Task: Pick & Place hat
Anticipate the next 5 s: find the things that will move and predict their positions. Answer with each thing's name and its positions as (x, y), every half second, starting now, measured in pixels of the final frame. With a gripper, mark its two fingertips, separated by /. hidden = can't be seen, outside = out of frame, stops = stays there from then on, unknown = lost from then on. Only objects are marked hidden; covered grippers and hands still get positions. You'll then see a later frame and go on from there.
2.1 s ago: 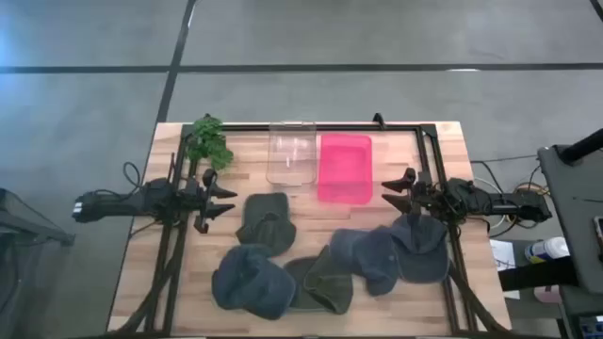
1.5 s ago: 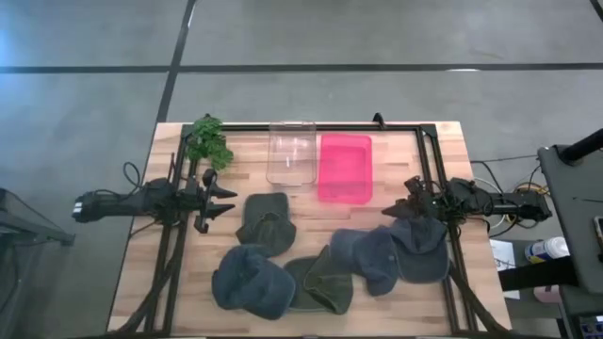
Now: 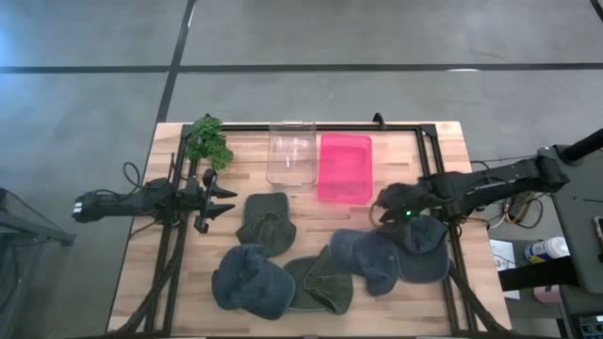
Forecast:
navy baseball cap: (367, 258) (367, 258) (367, 258) (367, 258) (367, 258) (367, 258) (367, 258) (365, 253) (362, 236) (376, 243) (374, 240)
robot's right gripper: (375, 234)/(377, 223) (345, 245)/(340, 234) (338, 246)/(331, 238) (336, 249)/(327, 241) (349, 246)/(344, 236) (375, 239)/(375, 227) (376, 239)/(374, 227) (374, 240)/(372, 231) (368, 211)/(368, 211) (398, 254)/(398, 254) (392, 250)/(392, 250)

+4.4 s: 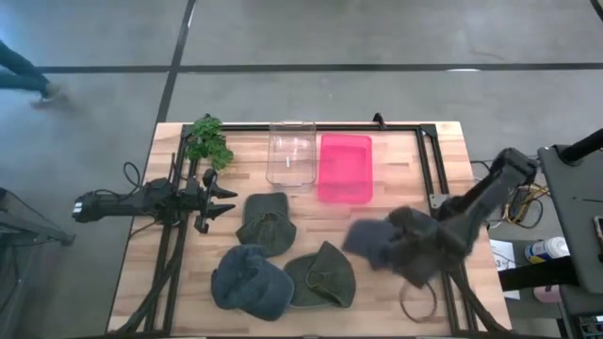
navy baseball cap: (376, 244) (374, 241) (373, 238) (371, 235) (380, 264) (382, 266) (382, 266) (383, 256) (382, 245) (372, 246) (372, 247)
robot's left gripper: (238, 197)/(237, 207) (238, 197)/(237, 207) (238, 197)/(237, 207) (238, 197)/(237, 207) (238, 198)/(237, 207) (239, 198)/(237, 207) (239, 198)/(237, 207) (239, 198)/(237, 207) (239, 198)/(238, 208) (234, 184)/(231, 189) (218, 160)/(213, 162)
robot's right gripper: (392, 243)/(392, 243) (396, 260)/(396, 260) (382, 205)/(382, 205) (377, 236)/(377, 236) (411, 280)/(409, 270) (420, 304)/(425, 291) (403, 287)/(410, 281) (408, 258)/(408, 258) (409, 244)/(409, 244) (402, 244)/(402, 244) (402, 243)/(402, 243)

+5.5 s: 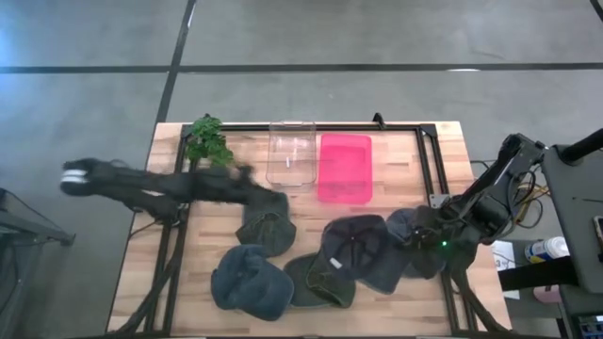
navy baseball cap: (366, 251) (364, 250) (356, 235) (341, 240) (336, 232) (331, 224) (342, 227) (354, 230) (362, 233) (364, 235) (369, 234)
robot's left gripper: (283, 197)/(286, 200) (346, 226)/(347, 231) (358, 220)/(362, 228) (343, 219)/(348, 227) (340, 204)/(344, 213) (326, 195)/(330, 205) (290, 183)/(295, 194) (321, 206)/(320, 218) (329, 207)/(328, 218) (330, 215)/(327, 226) (343, 227)/(340, 238)
robot's right gripper: (394, 246)/(394, 246) (391, 246)/(391, 246) (379, 231)/(379, 230) (363, 232)/(363, 232) (356, 229)/(356, 229) (355, 220)/(355, 220) (361, 216)/(361, 216) (378, 231)/(378, 231) (382, 232)/(382, 232) (386, 233)/(386, 232) (387, 231)/(387, 231)

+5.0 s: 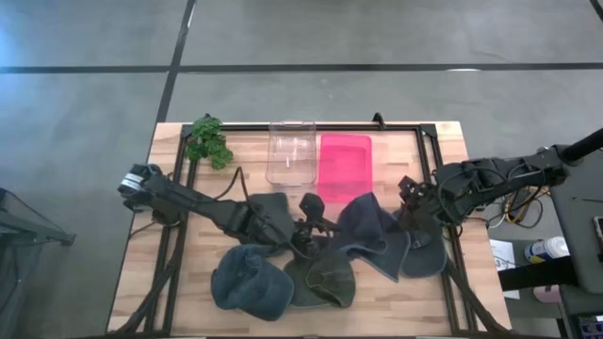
navy baseball cap: (369, 234) (375, 221) (373, 224) (358, 214) (339, 202) (318, 145) (290, 159) (289, 160) (287, 156) stops
robot's left gripper: (343, 227)/(340, 238) (349, 233)/(347, 242) (347, 232)/(347, 234) (332, 231)/(331, 233) (318, 181)/(318, 183) (295, 128)/(296, 129) (280, 141)/(280, 143) (287, 140)/(288, 142) (284, 135)/(286, 138) (290, 135)/(292, 139) (284, 131)/(286, 135)
robot's right gripper: (387, 231)/(387, 231) (389, 211)/(389, 211) (385, 216)/(385, 216) (396, 221)/(397, 215) (409, 211)/(410, 206) (410, 211)/(410, 205) (408, 212)/(409, 206) (405, 213)/(407, 207) (403, 211)/(406, 204) (393, 212)/(397, 202) (346, 196)/(349, 185)

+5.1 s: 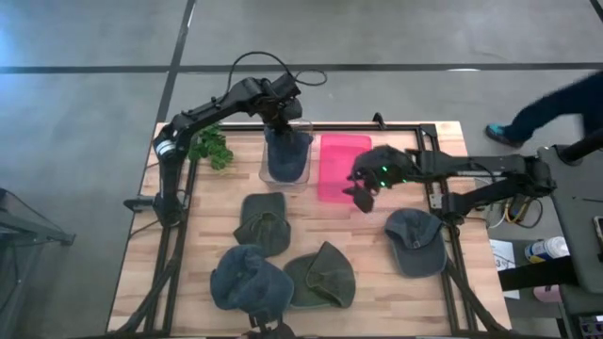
navy baseball cap: (287, 154) (286, 152) (286, 154) (288, 156) (288, 157) (291, 158) (297, 163) (290, 161) stops
robot's left gripper: (286, 127)/(287, 132) (285, 132)/(286, 137) (290, 131)/(291, 137) (283, 123)/(286, 134) (254, 130)/(257, 140) (271, 133)/(274, 143) (275, 143)/(276, 153) (257, 134)/(260, 145) (315, 204)/(313, 217) (348, 230)/(347, 244) (356, 241)/(355, 254)
robot's right gripper: (342, 190)/(345, 179) (315, 150)/(319, 145) (306, 141)/(307, 139) (303, 144)/(304, 142) (307, 145)/(308, 144) (308, 146)/(309, 145) (316, 152)/(317, 150) (331, 153)/(331, 151) (370, 205)/(370, 203) (409, 246)/(410, 244) (405, 262)/(406, 259)

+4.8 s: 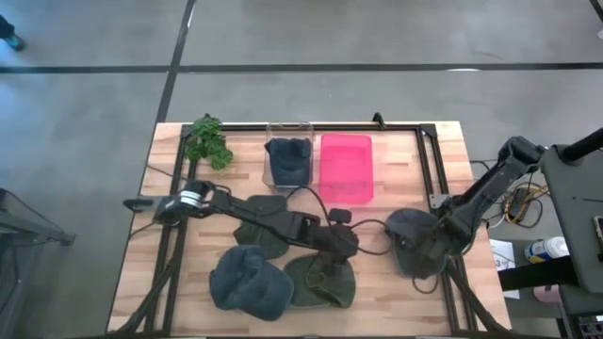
grey-blue baseball cap: (416, 243) (394, 255) (389, 260) (390, 260) (390, 260) (391, 258) (391, 251) (377, 234) (371, 234) (368, 236) (362, 227)
robot's left gripper: (356, 241)/(355, 254) (344, 241)/(344, 254) (348, 244)/(349, 257) (363, 240)/(362, 253) (365, 249)/(363, 261) (362, 256)/(359, 268) (351, 239)/(350, 252) (350, 210)/(356, 222) (342, 214)/(348, 225) (352, 218)/(356, 229) (353, 221)/(353, 222)
robot's right gripper: (412, 255)/(413, 253) (390, 274)/(390, 272) (385, 277)/(385, 274) (406, 243)/(409, 239) (408, 243)/(416, 238) (399, 248)/(405, 245) (399, 237)/(400, 237) (390, 219)/(390, 218) (384, 223)/(384, 223) (381, 224)/(382, 223) (383, 234)/(384, 226)

